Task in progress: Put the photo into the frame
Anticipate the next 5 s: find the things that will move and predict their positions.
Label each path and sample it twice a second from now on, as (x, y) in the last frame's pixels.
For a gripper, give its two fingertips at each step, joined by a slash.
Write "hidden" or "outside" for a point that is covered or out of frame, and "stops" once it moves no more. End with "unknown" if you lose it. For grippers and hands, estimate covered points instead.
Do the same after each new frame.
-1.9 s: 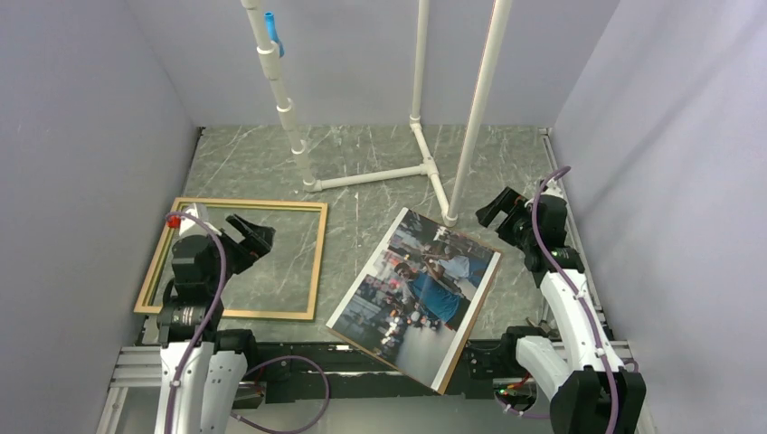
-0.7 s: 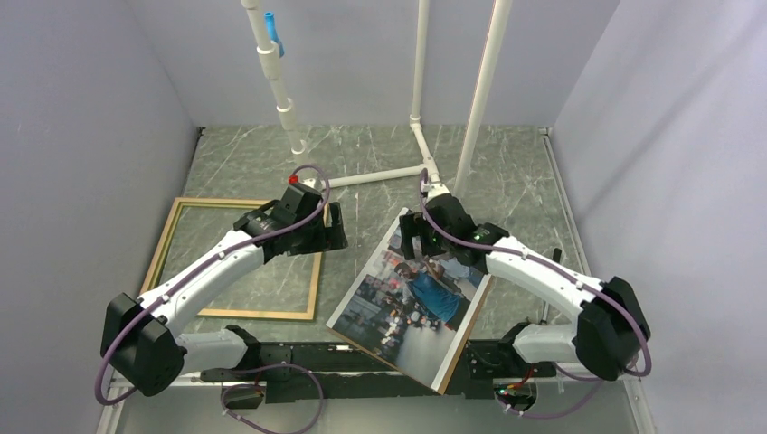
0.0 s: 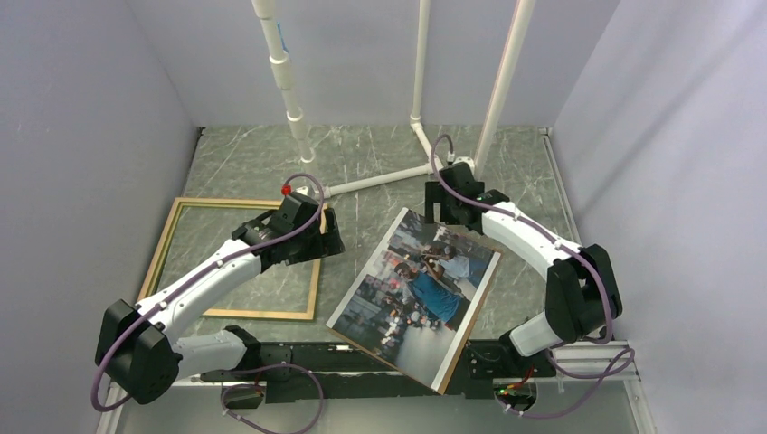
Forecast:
wooden picture frame: (237, 258) (237, 259) (237, 259) (241, 262) (259, 263) (278, 271) stops
robot's left gripper: (310, 256)/(343, 248) (308, 257)/(341, 249) (309, 273)/(339, 268) (321, 278)/(327, 277) (327, 284)/(329, 284) (351, 303)/(352, 304) (331, 302)/(367, 306) (333, 306)/(364, 301) (324, 298)/(351, 289) (316, 299)/(347, 291) (347, 234)/(380, 232)
robot's right gripper: (432, 215)/(466, 216) (433, 211)/(466, 214) (417, 237)/(449, 238) (411, 242)/(442, 242) (409, 243)/(439, 244) (407, 246)/(438, 246) (403, 250)/(432, 248) (378, 242)/(405, 232) (355, 242)/(379, 227) (360, 242)/(386, 227) (397, 192)/(428, 188)

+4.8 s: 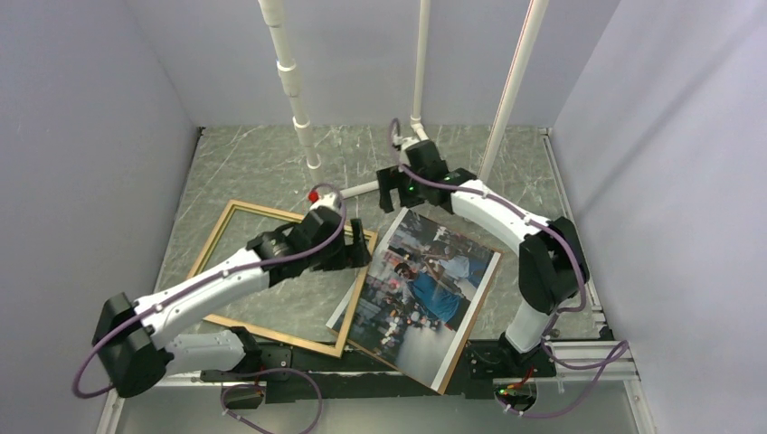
white pipe stand: (403, 117) (403, 117) (416, 116) (436, 119) (456, 123) (467, 123) stops
robot's left gripper: (336, 261)/(369, 257) (352, 189)/(385, 192) (350, 171)/(381, 179) (360, 175)/(388, 187) (374, 176)/(400, 189) (385, 176)/(409, 187) (386, 193)/(410, 210) (323, 210)/(358, 216) (257, 234)/(296, 222) (230, 247)/(269, 228) (226, 243)/(265, 225)
robot's right gripper: (382, 205)/(411, 196) (414, 177)/(446, 177) (437, 160)/(469, 168) (455, 158)/(486, 172) (478, 159)/(507, 178) (485, 162)/(515, 180) (467, 173)/(496, 186) (410, 191)/(441, 193) (341, 219)/(370, 205) (292, 226)/(317, 205) (286, 201)/(313, 182)

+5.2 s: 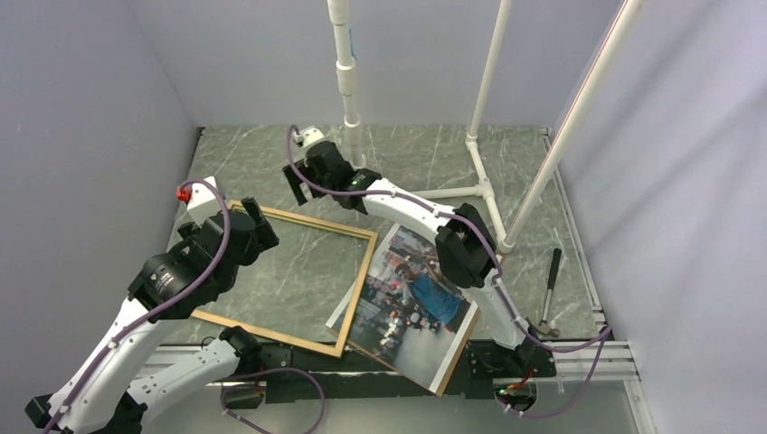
wooden picture frame: (279, 275) (279, 275) (279, 275) (279, 275) (279, 275) (279, 275) (279, 275) (279, 275) (277, 242) (304, 202) (320, 195)
white pipe stand: (467, 123) (473, 123) (499, 123) (543, 123) (571, 123) stops
robot's left gripper: (229, 241)/(268, 224) (234, 236)/(274, 222) (240, 234)/(280, 221) (242, 235)/(282, 222) (247, 234)/(287, 221) (264, 227)/(302, 217) (270, 225)/(308, 216) (269, 227)/(306, 217) (269, 226)/(306, 217) (270, 226)/(308, 217) (275, 227)/(312, 218)
robot's right gripper: (296, 190)/(326, 174) (305, 169)/(335, 158) (328, 157)/(358, 153) (368, 144)/(398, 145) (392, 143)/(421, 147) (369, 174)/(395, 168) (334, 234)/(355, 213) (337, 240)/(354, 221) (346, 231)/(349, 229) (371, 216)/(374, 215) (381, 227)/(385, 227)

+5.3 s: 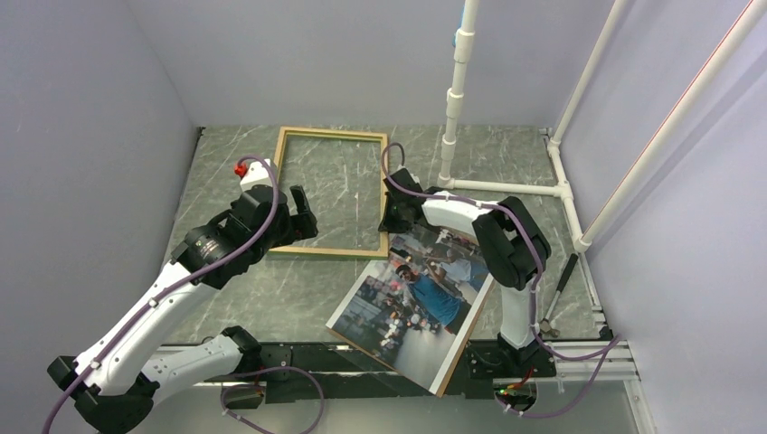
wooden picture frame: (330, 192) (319, 187) (314, 189) (311, 191) stops
robot's left gripper: (276, 227)/(314, 219) (276, 227)/(314, 219) (276, 227)/(314, 219) (276, 227)/(314, 219) (296, 242)/(332, 237) (318, 287)/(349, 282) (321, 306)/(350, 299) (323, 312)/(351, 305) (322, 321)/(351, 316) (325, 326)/(350, 322) (331, 324)/(354, 320)
robot's right gripper: (382, 229)/(385, 230) (370, 223)/(374, 224) (364, 224)/(368, 225) (346, 222)/(374, 225) (372, 221)/(402, 226) (408, 258)/(440, 263) (435, 284)/(468, 291) (452, 282)/(484, 296) (453, 291)/(484, 306) stops

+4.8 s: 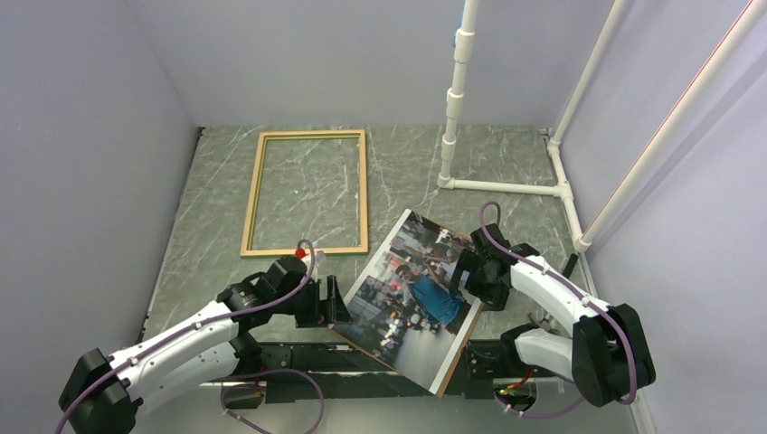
clear glazing sheet: (412, 302) (405, 305) (406, 304) (407, 302) (407, 298) (404, 293) (399, 291) (389, 289) (383, 288) stops
robot's left gripper: (329, 324)/(352, 320) (334, 327)/(354, 323) (342, 321)/(360, 317) (352, 314)/(368, 309) (358, 300)/(374, 297) (352, 292)/(370, 290) (343, 293)/(362, 291) (329, 290)/(351, 287) (304, 304)/(336, 296) (319, 287)/(345, 277) (328, 282)/(346, 275)
robot's right gripper: (451, 292)/(482, 307) (446, 288)/(475, 303) (445, 287)/(475, 301) (447, 279)/(478, 290) (451, 273)/(483, 284) (439, 257)/(467, 268) (434, 259)/(462, 270) (423, 260)/(449, 270) (421, 252)/(451, 259) (420, 262)/(447, 270) (415, 261)/(439, 270)

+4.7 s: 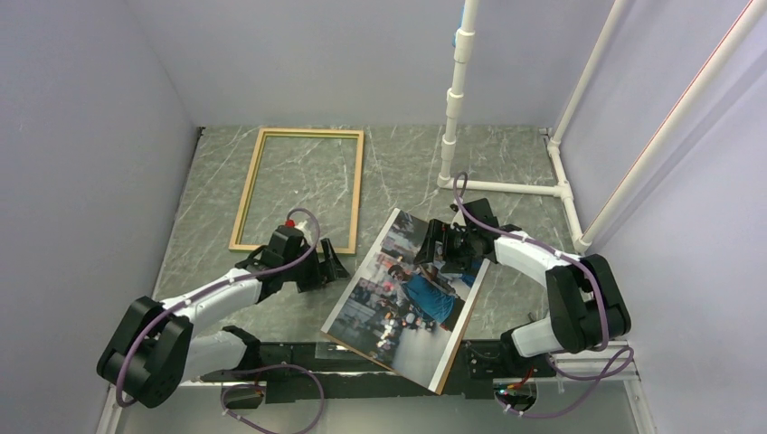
clear glazing sheet: (381, 285) (379, 287) (376, 288) (375, 288) (375, 289) (374, 280) (371, 271) (364, 270) stops
robot's left gripper: (326, 284)/(349, 276) (327, 285)/(343, 279) (338, 278)/(349, 275) (330, 281)/(345, 277) (335, 280)/(337, 280) (331, 260)/(331, 260) (318, 248)/(318, 248) (303, 250)/(303, 250) (307, 252)/(307, 252) stops
robot's right gripper: (414, 262)/(440, 270) (414, 260)/(438, 269) (408, 266)/(430, 274) (408, 268)/(430, 276) (410, 268)/(432, 276) (419, 247)/(446, 252) (420, 234)/(438, 242) (416, 224)/(421, 230) (404, 222)/(408, 226) (408, 209)/(404, 215) (414, 214)/(405, 221)

